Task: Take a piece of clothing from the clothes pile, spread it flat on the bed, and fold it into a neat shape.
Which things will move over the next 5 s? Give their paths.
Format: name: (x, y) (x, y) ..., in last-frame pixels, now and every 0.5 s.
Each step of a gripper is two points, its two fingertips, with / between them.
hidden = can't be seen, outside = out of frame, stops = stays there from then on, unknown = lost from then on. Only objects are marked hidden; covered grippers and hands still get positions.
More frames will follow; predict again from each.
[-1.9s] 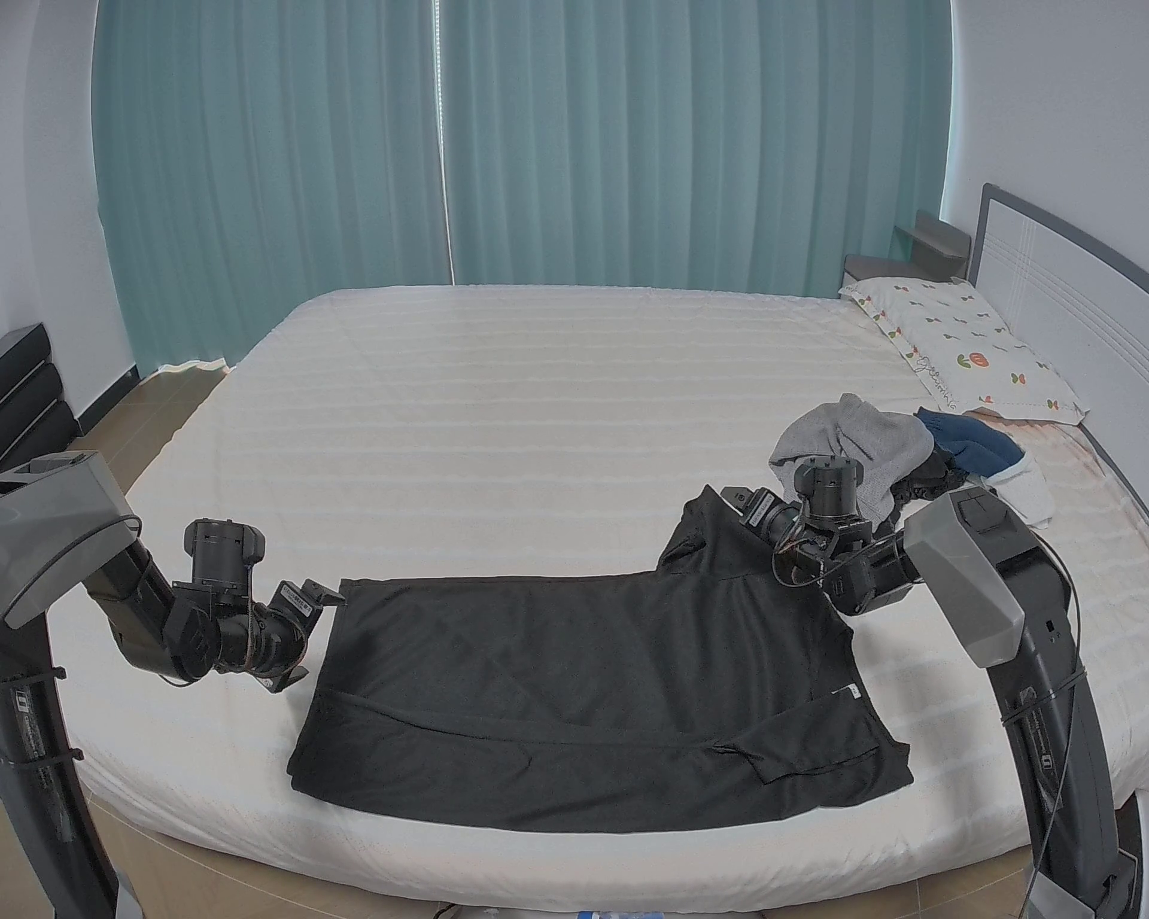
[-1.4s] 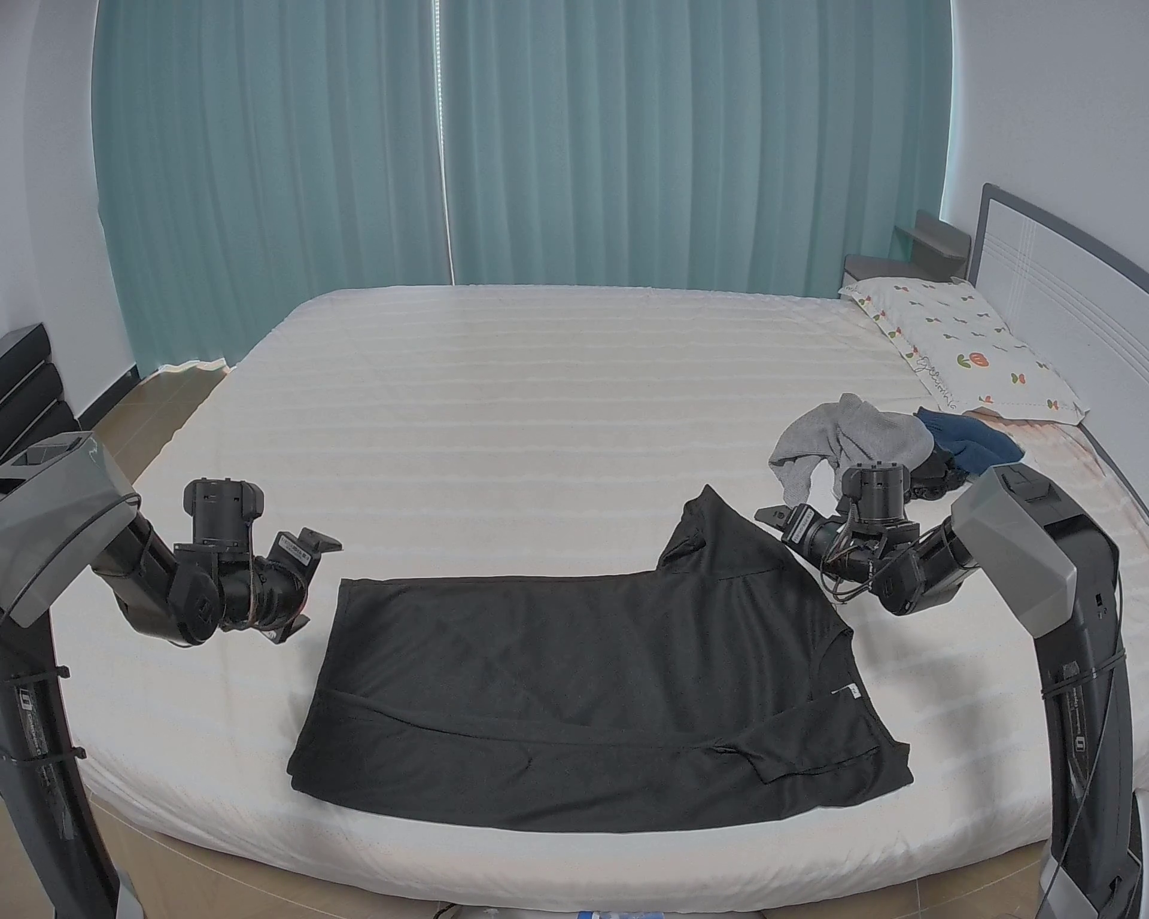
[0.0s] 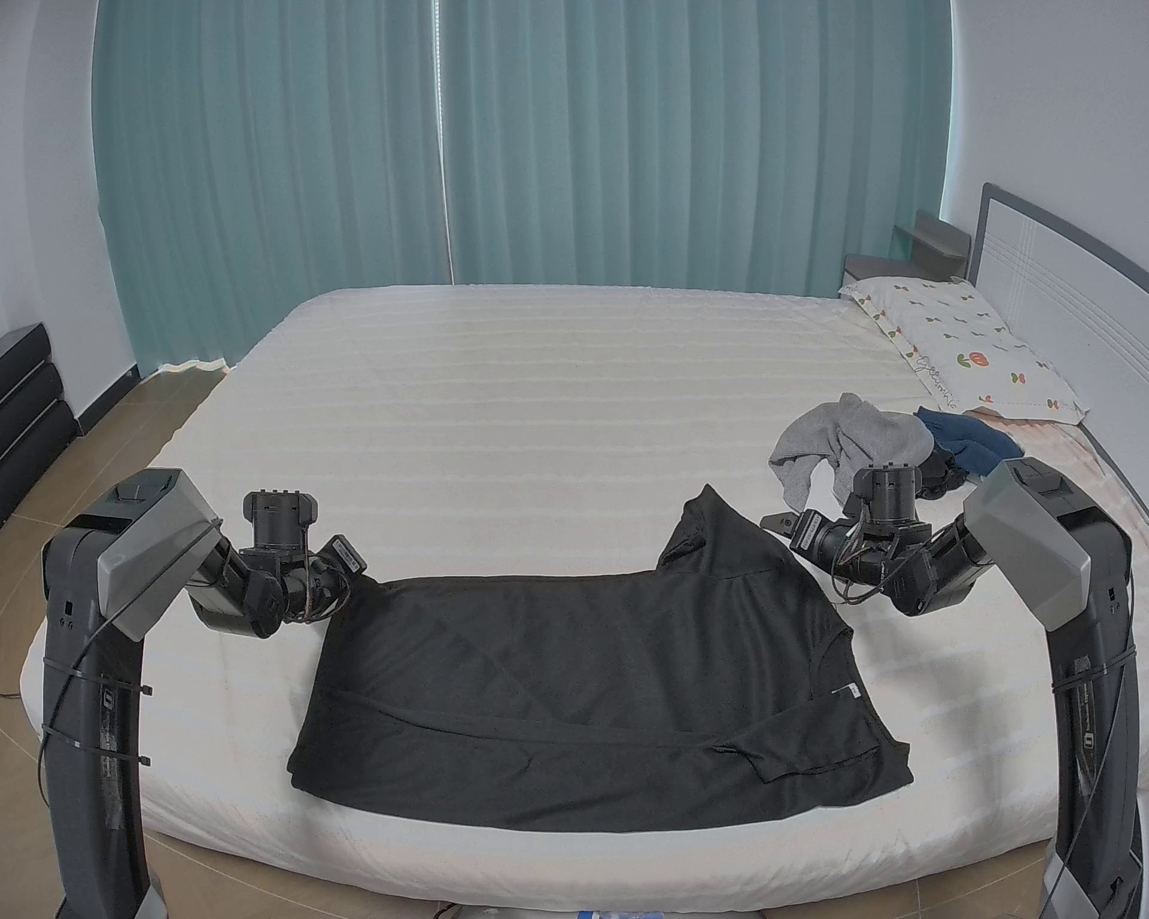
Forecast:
robot's left gripper: (350, 577)/(356, 570) (346, 563)/(348, 560) (347, 571)/(350, 568) (347, 571)/(349, 568) (345, 568)/(348, 565) (332, 549)/(335, 546) (324, 543)/(326, 539) (318, 540)/(320, 537) stops
robot's right gripper: (768, 515)/(816, 547) (752, 515)/(799, 542) (748, 518)/(796, 544) (754, 525)/(795, 546) (784, 529)/(786, 530) (814, 505)/(816, 506) (832, 510)/(834, 512) (833, 518)/(835, 520) (844, 500)/(846, 502) (843, 503)/(844, 505) (848, 513)/(849, 515)

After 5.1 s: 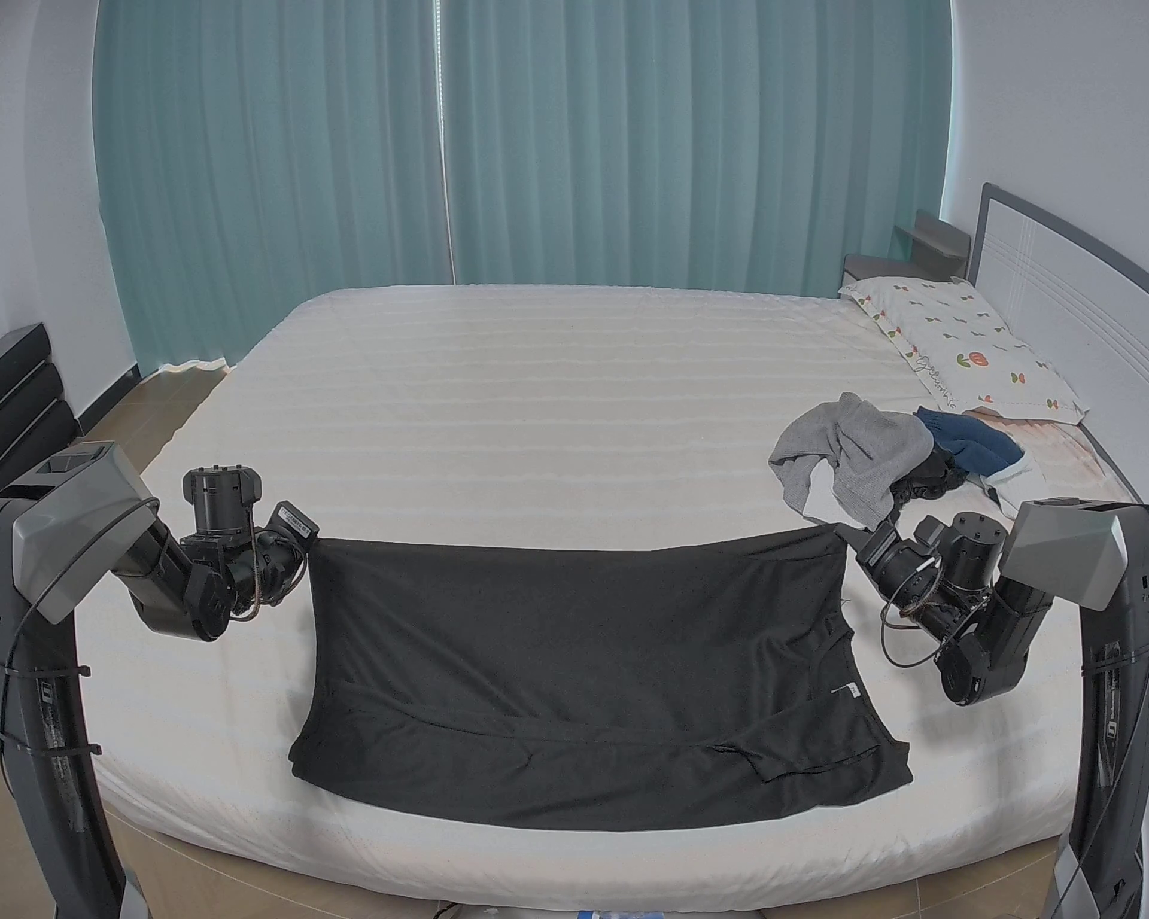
black shirt: (592, 678) (593, 697) (596, 713) (592, 678) (592, 680) (598, 698) (604, 714) (605, 718) stops
robot's left gripper: (310, 542)/(312, 539) (303, 565)/(305, 562) (301, 591)/(304, 588) (305, 544)/(306, 540) (312, 541)/(314, 537) (313, 581)/(315, 578) (316, 608)/(318, 606) (311, 645)/(314, 643) (311, 667)/(314, 666) (311, 674)/(317, 672) (283, 674)/(340, 650)
robot's right gripper: (846, 521)/(847, 523) (853, 561)/(854, 563) (856, 589)/(858, 590) (857, 533)/(859, 535) (845, 532)/(847, 534) (849, 573)/(851, 575) (856, 607)/(858, 608) (861, 623)/(863, 623) (858, 658)/(860, 658) (859, 673)/(861, 672) (850, 641)/(887, 648)

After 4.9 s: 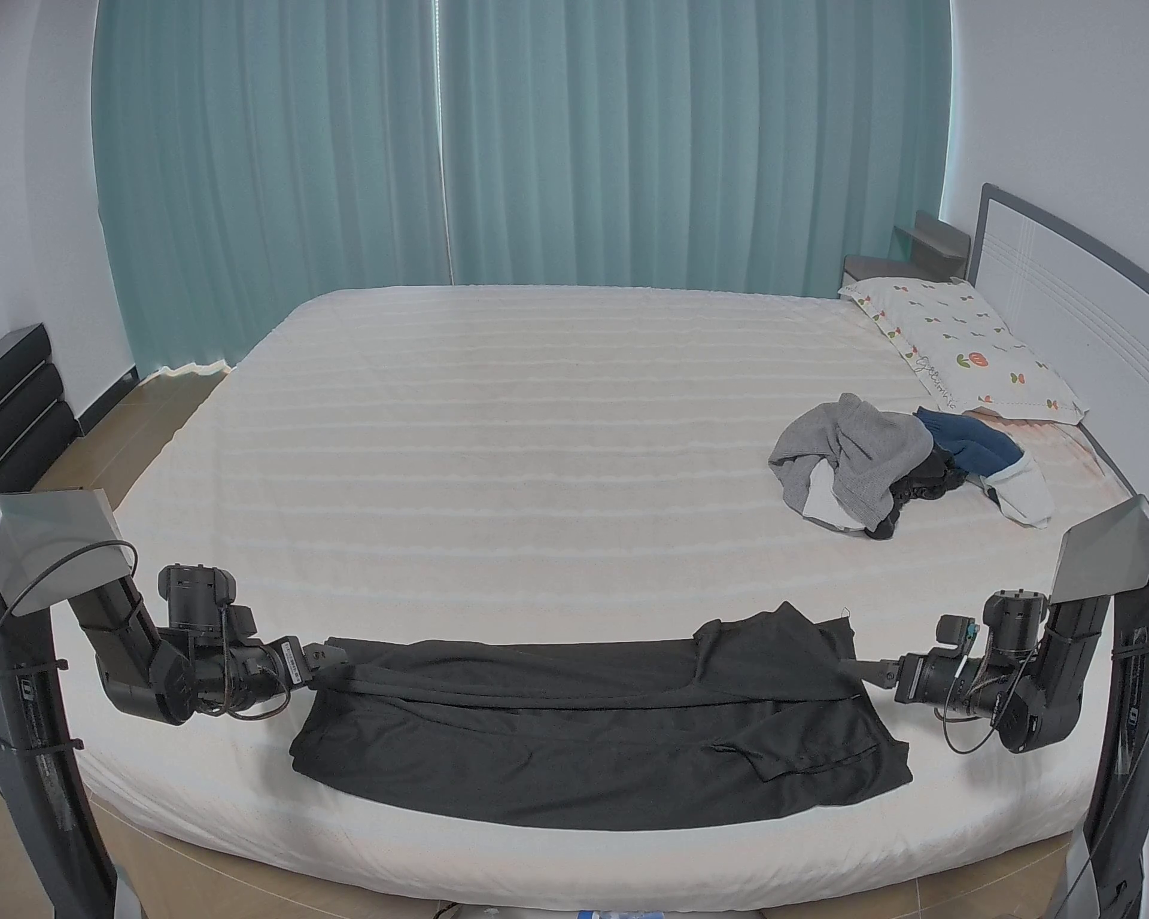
robot's left gripper: (284, 680)/(342, 658) (294, 637)/(337, 588) (319, 639)/(364, 593) (330, 642)/(334, 638) (314, 632)/(317, 630) (309, 625)/(312, 622) (310, 628)/(313, 626) (311, 631)/(314, 629) (306, 635)/(321, 623) (293, 631)/(339, 582) (297, 697)/(343, 645)
robot's right gripper: (846, 656)/(885, 657) (836, 602)/(868, 620) (819, 608)/(852, 628) (833, 596)/(863, 620) (842, 591)/(871, 618) (842, 586)/(870, 620) (830, 597)/(852, 621) (847, 593)/(849, 595) (837, 581)/(860, 605) (843, 543)/(872, 585) (855, 614)/(887, 664)

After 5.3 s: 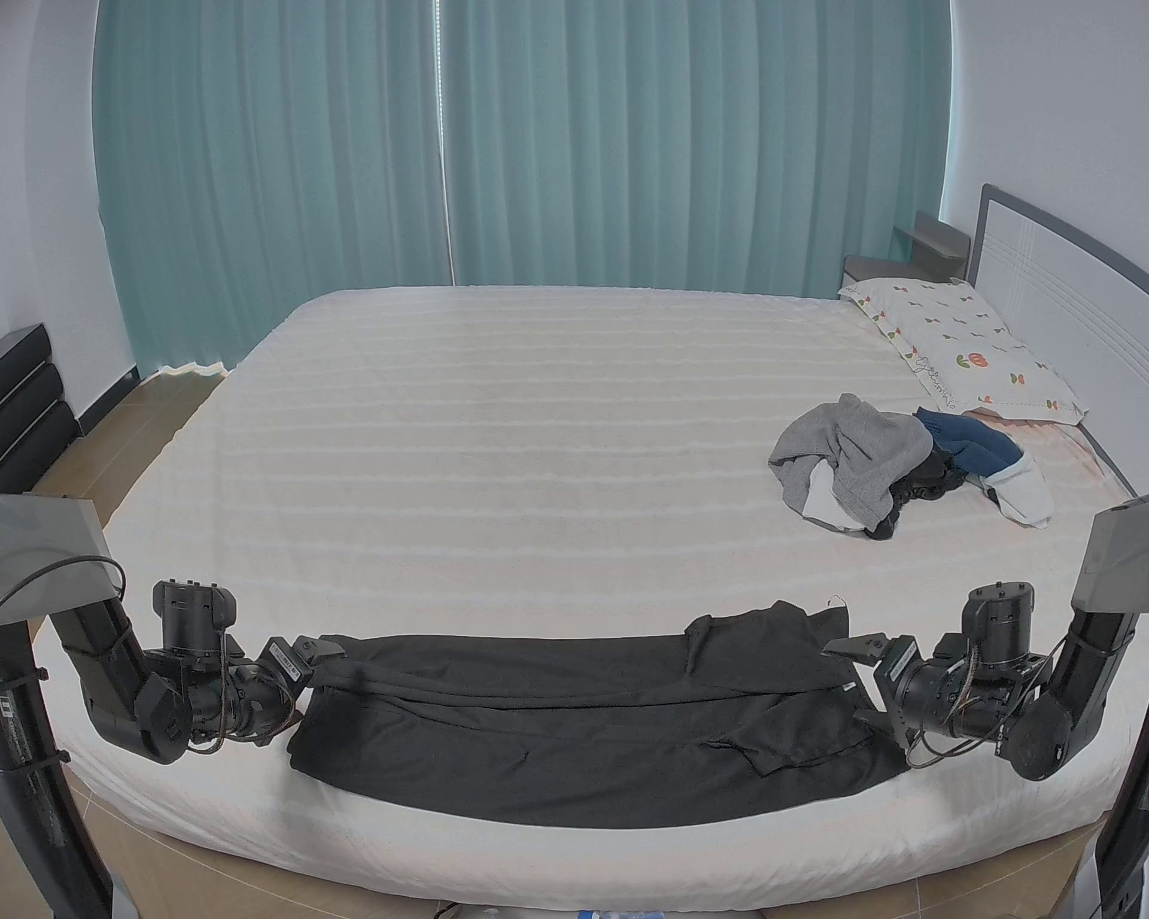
black shirt: (600, 720) (600, 720) (600, 718) (601, 693) stops
robot's right gripper: (832, 641)/(860, 704) (803, 684)/(842, 741) (800, 700)/(841, 754) (795, 682)/(832, 741) (788, 677)/(825, 736) (783, 677)/(820, 732) (803, 713)/(805, 716) (808, 726)/(810, 729) (791, 713)/(838, 761) (816, 671)/(857, 724) (826, 669)/(863, 719)

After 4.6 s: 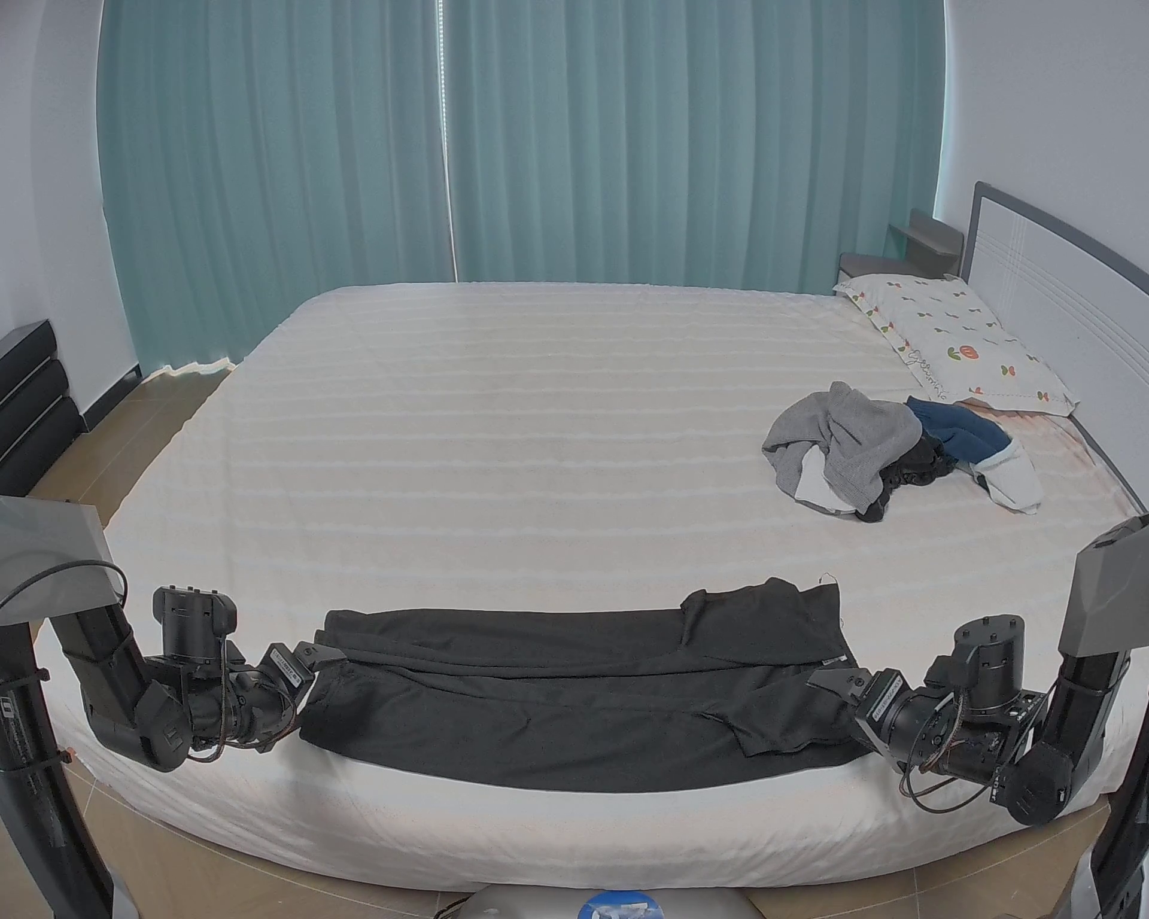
robot's left gripper: (302, 720)/(342, 660) (302, 720)/(342, 660) (302, 720)/(342, 660) (302, 720)/(342, 660) (302, 720)/(342, 660) (303, 720)/(342, 660) (294, 713)/(331, 653) (298, 692)/(336, 636) (308, 701)/(350, 654) (309, 709)/(312, 707) (298, 723)/(301, 721)
robot's right gripper: (817, 670)/(857, 723) (823, 681)/(861, 730) (827, 693)/(863, 740) (857, 715)/(859, 718) (866, 718)/(868, 721) (865, 721)/(877, 733) (865, 689)/(902, 736) (872, 678)/(903, 728) stops

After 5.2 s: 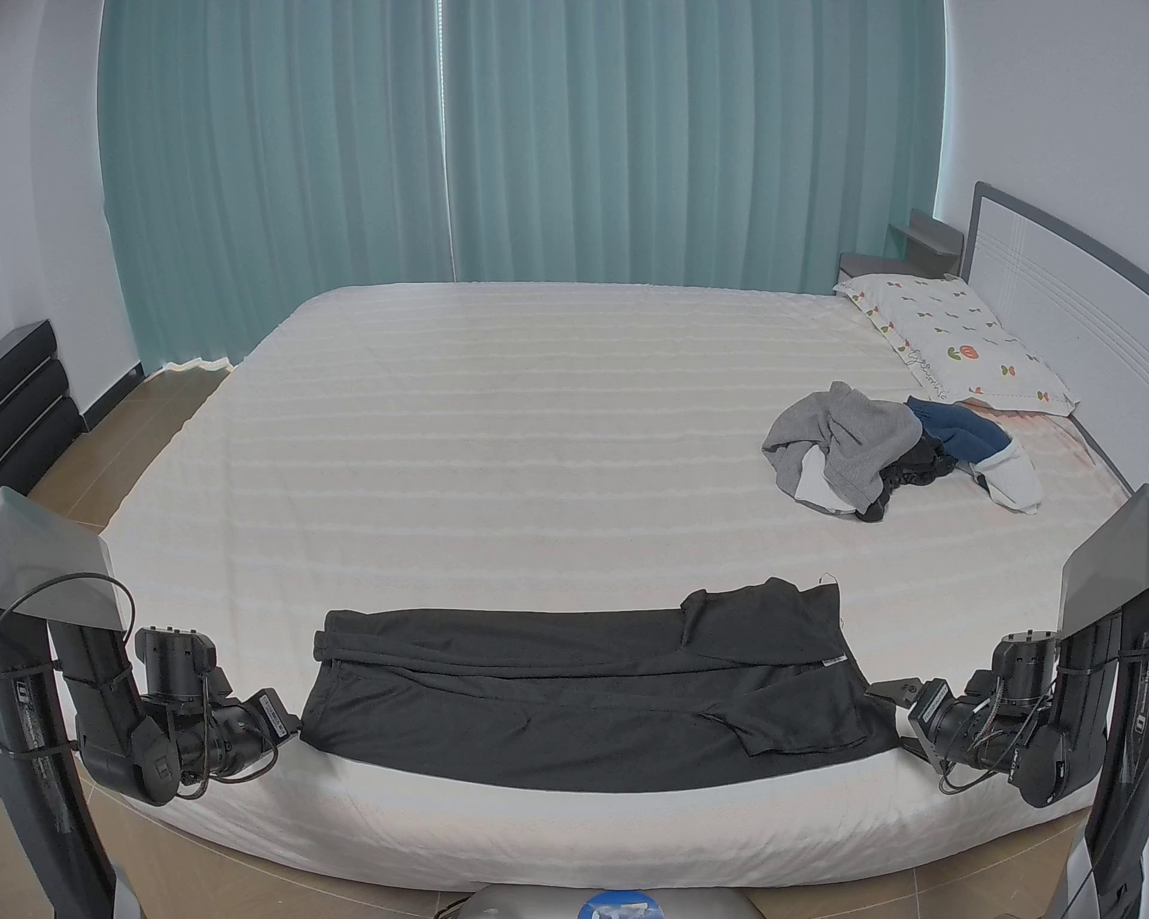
robot's left gripper: (295, 724)/(298, 721) (276, 717)/(326, 675) (328, 671)/(380, 631) (326, 680)/(384, 650) (344, 668)/(350, 665) (329, 669)/(333, 667) (331, 674)/(334, 672) (332, 677)/(335, 674) (334, 680)/(337, 678) (334, 684)/(338, 681) (295, 688)/(347, 646)
robot's right gripper: (873, 683)/(903, 733) (872, 684)/(902, 734) (870, 688)/(900, 737) (867, 690)/(898, 738) (867, 690)/(898, 739) (868, 682)/(899, 731) (864, 638)/(896, 684) (811, 635)/(848, 670) (831, 653)/(833, 655) (834, 656)/(837, 658) (828, 626)/(862, 667)

